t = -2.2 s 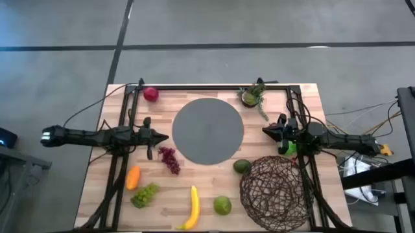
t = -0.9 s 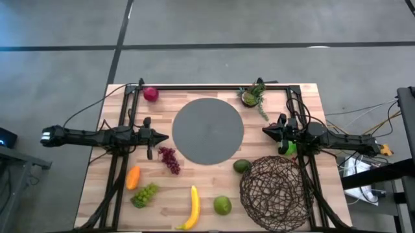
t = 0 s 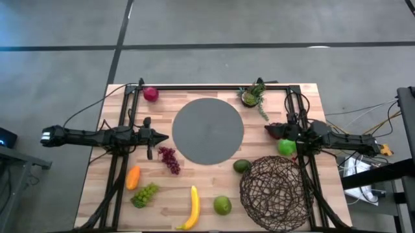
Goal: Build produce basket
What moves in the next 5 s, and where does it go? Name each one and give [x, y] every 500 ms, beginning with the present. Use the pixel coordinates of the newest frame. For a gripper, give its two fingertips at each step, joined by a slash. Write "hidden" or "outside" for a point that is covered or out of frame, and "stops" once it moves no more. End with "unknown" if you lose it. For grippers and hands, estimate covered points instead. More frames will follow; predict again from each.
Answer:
dark wire basket: [275, 193] [275, 193] [275, 193] [275, 193] [274, 193] [270, 191] [243, 167] [208, 130] [205, 123] stops
robot's right gripper: [263, 128]/[263, 128] [263, 123]/[263, 123] [258, 144]/[258, 140] [261, 160]/[259, 154] [264, 160]/[263, 156] [265, 158]/[264, 158] [237, 136]/[237, 136] [228, 114]/[228, 114] [227, 109]/[227, 109] [225, 101]/[229, 98] [239, 122]/[241, 116]

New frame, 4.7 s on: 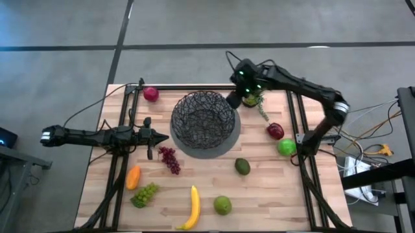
dark green avocado: [243, 166] [243, 166] [243, 166] [251, 163] [257, 161] [260, 161] [260, 161] [260, 161] [248, 151] [227, 133] [206, 116]
robot's right gripper: [228, 99]/[232, 94] [246, 139]/[248, 132] [244, 164]/[247, 151] [238, 168]/[243, 156] [245, 166]/[248, 158] [246, 161]/[246, 159] [260, 166]/[259, 155] [261, 166]/[257, 154] [240, 164]/[239, 153] [204, 127]/[209, 120] [199, 117]/[206, 108]

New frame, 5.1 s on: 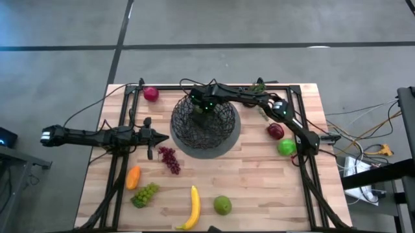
red grape bunch: [170, 161] [170, 161] [170, 161] [170, 161] [170, 161] [170, 161] [170, 161] [169, 158] [178, 154] [198, 143] [210, 122]
robot's left gripper: [169, 138]/[169, 138] [169, 138]/[169, 138] [169, 137]/[169, 137] [161, 118]/[161, 118] [153, 138]/[153, 138] [153, 147]/[157, 147] [157, 150]/[160, 151] [163, 149]/[163, 149] [172, 150]/[172, 150] [199, 129]/[199, 129] [211, 119]/[211, 119]
robot's right gripper: [199, 117]/[205, 107] [199, 110]/[205, 99] [210, 123]/[220, 111] [226, 114]/[238, 104] [227, 116]/[238, 103] [229, 116]/[238, 102] [229, 116]/[238, 102] [229, 116]/[238, 102] [230, 115]/[239, 102] [241, 103]/[253, 90] [244, 101]/[256, 88]

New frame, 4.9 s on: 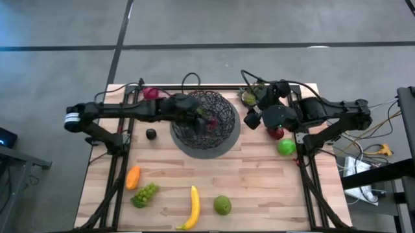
red grape bunch: [210, 124] [211, 118] [208, 106] [207, 107] stops
small black plum: [151, 134] [151, 134] [151, 134] [151, 134] [151, 134] [151, 134] [149, 133] [149, 132] [174, 126] [187, 126] [186, 124]
robot's left gripper: [209, 120]/[209, 120] [211, 104]/[211, 104] [208, 99]/[210, 100] [185, 87]/[190, 91] [145, 118]/[152, 120] [140, 132]/[152, 135] [143, 130]/[153, 132] [146, 129]/[153, 132] [182, 115]/[185, 120] [183, 115]/[189, 120] [185, 118]/[193, 126]
robot's right gripper: [245, 101]/[257, 88] [243, 102]/[255, 90] [241, 104]/[253, 92] [240, 106]/[252, 95] [238, 109]/[250, 98] stops

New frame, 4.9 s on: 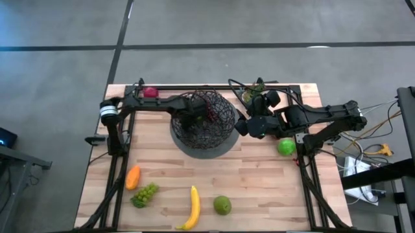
red pomegranate: [151, 95] [151, 95] [151, 95] [151, 95] [152, 95] [155, 98] [159, 103] [162, 107] [165, 112] [164, 120] [163, 128]
robot's left gripper: [185, 118]/[192, 125] [183, 109]/[192, 117] [148, 92]/[161, 96] [143, 87]/[154, 88] [146, 89]/[157, 90] [152, 99]/[163, 103] [143, 89]/[155, 89] [152, 94]/[163, 95] [161, 109]/[171, 114] [153, 127]/[162, 133] [154, 128]/[162, 134]

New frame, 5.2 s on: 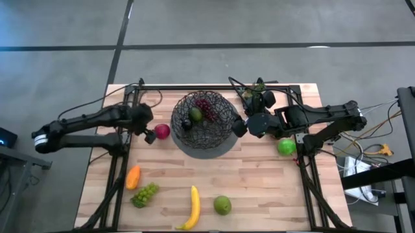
dark wire basket: [204, 120] [204, 120] [204, 120] [204, 120] [204, 120] [204, 120] [204, 120] [205, 119] [208, 118] [213, 116] [212, 117]
small black plum: [186, 124] [186, 124] [186, 124] [186, 124] [186, 124] [186, 124] [186, 124] [188, 123] [191, 121] [195, 122] [196, 123]
red pomegranate: [162, 131] [163, 131] [164, 133] [165, 137] [167, 139] [169, 140] [171, 142] [174, 142] [177, 140] [180, 137] [190, 128]
robot's left gripper: [147, 130]/[155, 136] [150, 131]/[155, 136] [156, 131]/[157, 132] [157, 125]/[157, 125] [150, 137]/[154, 141] [156, 138]/[161, 143] [158, 139]/[162, 145] [163, 140]/[165, 146] [170, 142]/[171, 146] [171, 142]/[171, 143] [181, 135]/[181, 135]

